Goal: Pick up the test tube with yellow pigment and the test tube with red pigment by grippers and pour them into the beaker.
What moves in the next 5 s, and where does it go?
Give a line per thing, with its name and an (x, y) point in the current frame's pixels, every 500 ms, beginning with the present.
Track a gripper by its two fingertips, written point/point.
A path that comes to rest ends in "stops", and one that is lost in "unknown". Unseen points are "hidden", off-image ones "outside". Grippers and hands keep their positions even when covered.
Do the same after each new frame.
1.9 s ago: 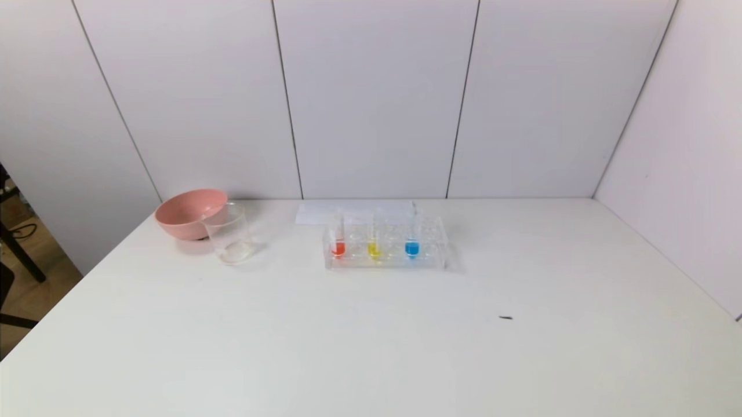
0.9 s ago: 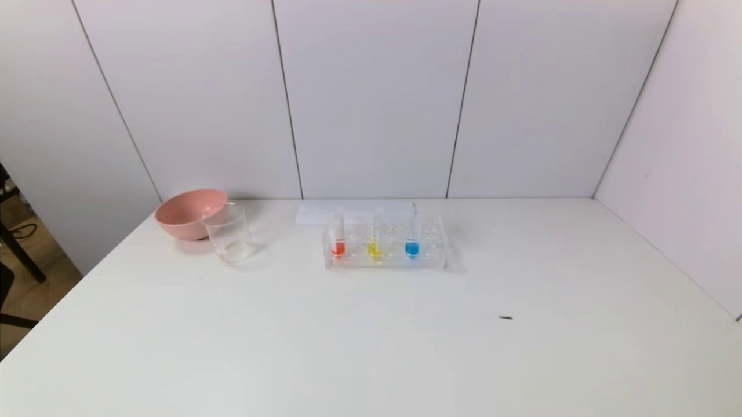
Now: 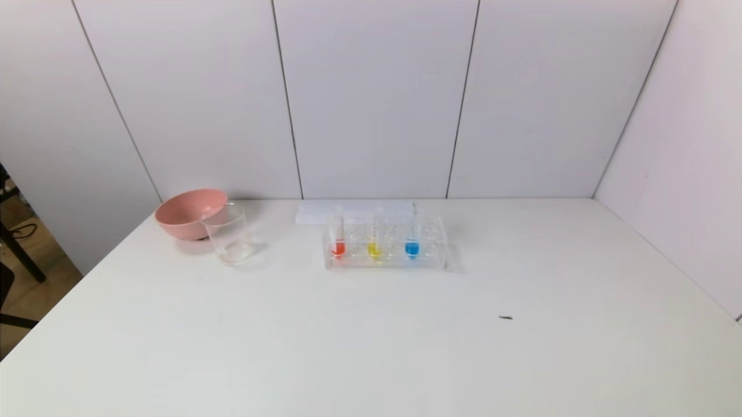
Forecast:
robot's left gripper: outside outside outside outside/(54, 277) (85, 179)/(152, 189) (147, 171)/(204, 178) (191, 191)/(242, 198) (224, 199)/(273, 208) (250, 211)/(296, 223) (269, 224)/(314, 237) (284, 224)/(327, 238)

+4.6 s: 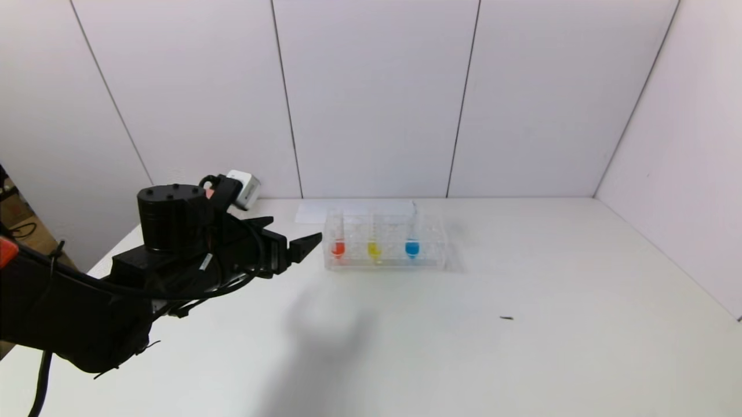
robot's left gripper: (272, 224)/(317, 237) (287, 225)/(329, 240) (296, 226)/(337, 240) (307, 224)/(347, 237) (312, 223)/(352, 236) (314, 220)/(354, 232) (315, 218)/(355, 230) (317, 218)/(354, 229) (330, 224)/(341, 227) (331, 224)/(340, 227) (329, 217)/(339, 220)

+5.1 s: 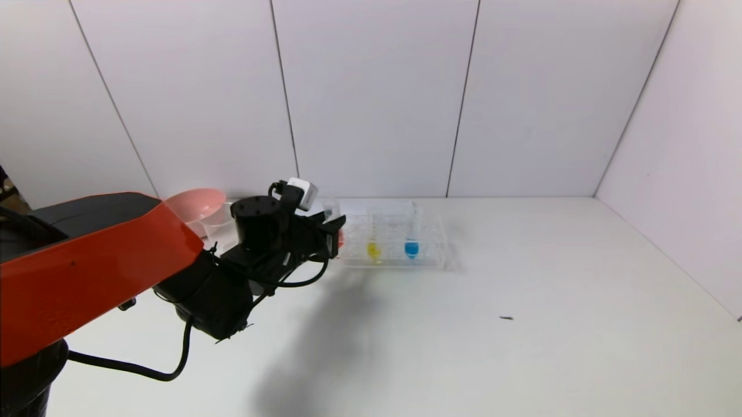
test tube with red pigment: (334, 226) (328, 211) (322, 192) (315, 182) (299, 175) (272, 167) (241, 161) (208, 157) (177, 160) (159, 166) (145, 174)
robot's left gripper: (329, 215)/(338, 218) (325, 201)/(335, 204) (320, 183)/(330, 187) (313, 172)/(324, 176) (294, 163)/(306, 166) (268, 155)/(280, 158) (237, 150)/(249, 153) (202, 146)/(215, 148) (171, 151)/(183, 152) (152, 157)/(164, 157) (141, 166)/(153, 167)

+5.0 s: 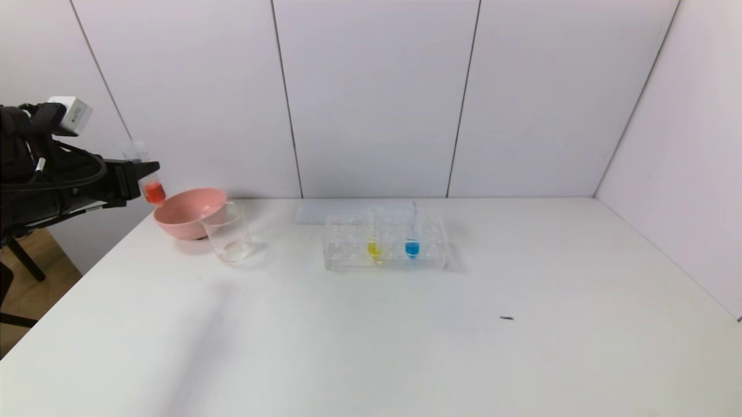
test tube with red pigment: (145, 174) (152, 182) (162, 189) (165, 190) (165, 190) (165, 197) (164, 203) (162, 207) (159, 212) (152, 215) (151, 217)
robot's left gripper: (141, 166)/(153, 167) (145, 175)/(157, 176) (160, 181)/(170, 182) (162, 185)/(172, 186) (160, 180)/(170, 182) (162, 187)/(172, 189) (163, 192)/(173, 195) (162, 196)/(171, 200) (162, 202)/(170, 208) (155, 207)/(163, 213) (156, 205)/(162, 213)

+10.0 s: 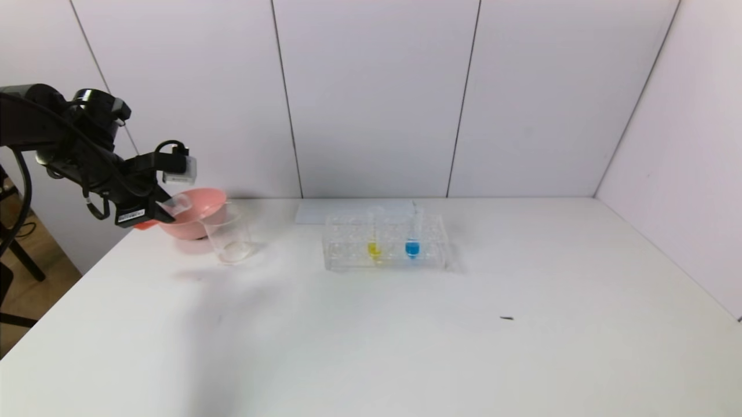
test tube with red pigment: (162, 212) (167, 211) (170, 209) (173, 208) (177, 207) (182, 205) (183, 205) (184, 203) (188, 203) stops
robot's left gripper: (172, 207)/(172, 217) (176, 206)/(176, 217) (181, 205)/(180, 216) (181, 205)/(180, 215) (185, 203)/(183, 214) (186, 202)/(184, 212) (187, 202)/(185, 212) (186, 200)/(183, 210) stops

